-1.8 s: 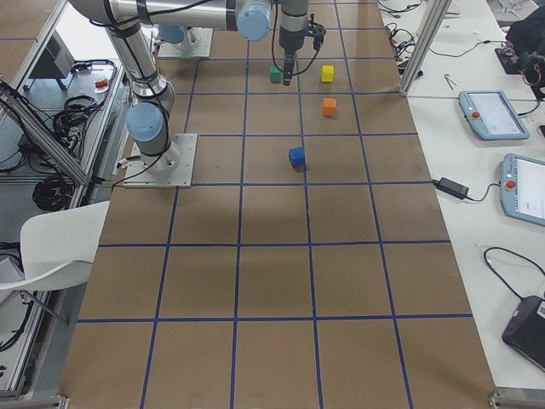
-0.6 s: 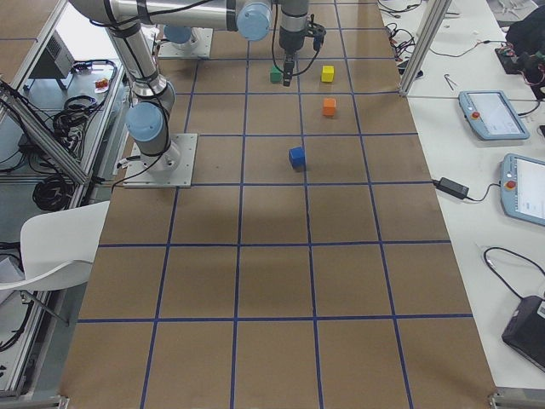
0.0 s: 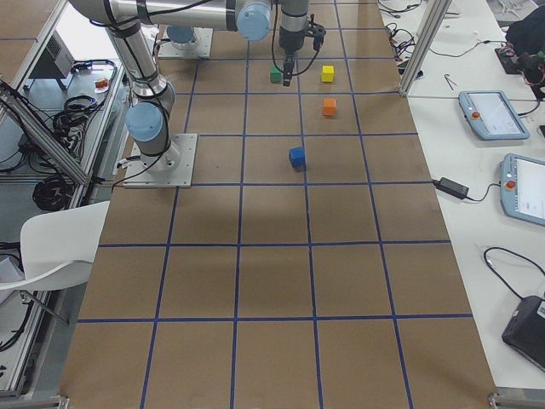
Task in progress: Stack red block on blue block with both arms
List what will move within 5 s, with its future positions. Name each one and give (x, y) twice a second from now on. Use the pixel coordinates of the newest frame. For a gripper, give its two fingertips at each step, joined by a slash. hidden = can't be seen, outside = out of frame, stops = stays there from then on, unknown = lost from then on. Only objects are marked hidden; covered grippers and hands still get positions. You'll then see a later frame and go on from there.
red block: hidden hidden hidden hidden hidden (301, 51) (301, 67) (300, 84) (300, 88) stops
robot's left gripper: (287, 15)/(282, 25) (288, 25)/(282, 35) (285, 30)/(279, 40) (288, 30)/(285, 36) (293, 31)/(292, 37) (297, 46)/(298, 52) (294, 69)/(295, 77) (296, 79)/(297, 86) (301, 59)/(304, 71) (306, 5)/(306, 16) outside

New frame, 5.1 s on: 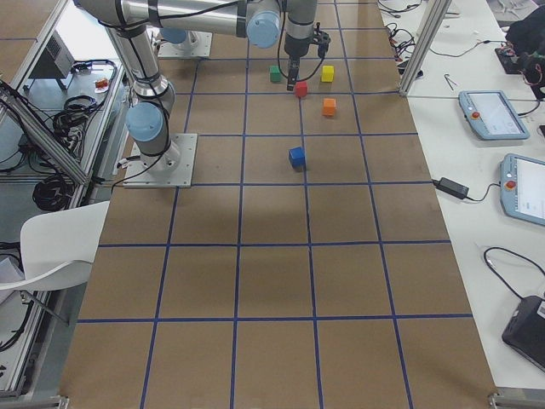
red block: (301, 89) (301, 89) (301, 89) (301, 89) (301, 89) (301, 89) (301, 89) (301, 88) (305, 87) (310, 86) (313, 86)
robot's right gripper: (292, 73)/(290, 90) (302, 73)/(301, 91) (302, 68)/(303, 84) (299, 68)/(300, 82) (299, 74)/(299, 88) (299, 77)/(300, 91) (298, 79)/(299, 93) (299, 80)/(300, 94) (301, 82)/(302, 90) (311, 74)/(311, 83) (312, 82)/(313, 92)

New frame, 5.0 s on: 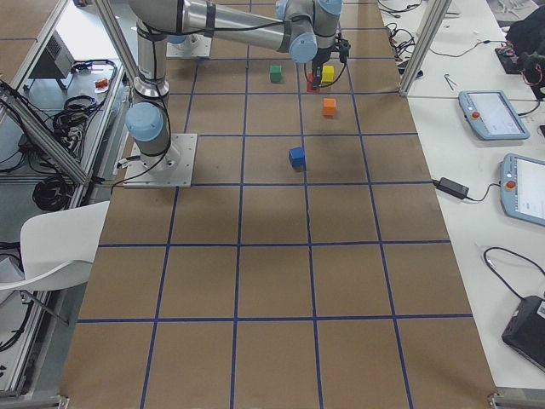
red block: (313, 84) (309, 103) (304, 122) (301, 137) (301, 141) (300, 144) (299, 145) stops
robot's right gripper: (313, 80)/(313, 90) (305, 105)/(306, 116) (302, 122)/(305, 133) (299, 134)/(302, 145) (299, 138)/(303, 148) (300, 140)/(304, 150) (297, 142)/(302, 152) stops

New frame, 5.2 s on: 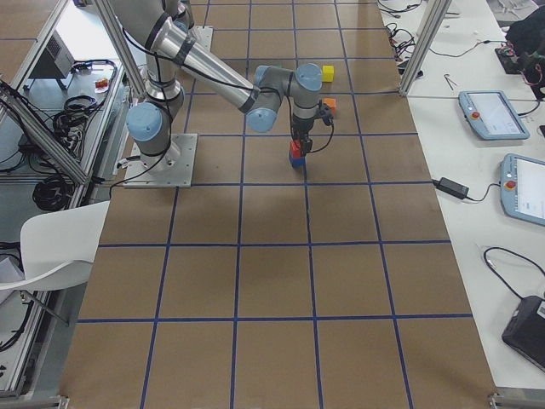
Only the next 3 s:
robot's right gripper: (296, 140)/(303, 156) (300, 127)/(306, 145) (304, 98)/(308, 117) (305, 81)/(306, 99) (300, 71)/(300, 88) stops

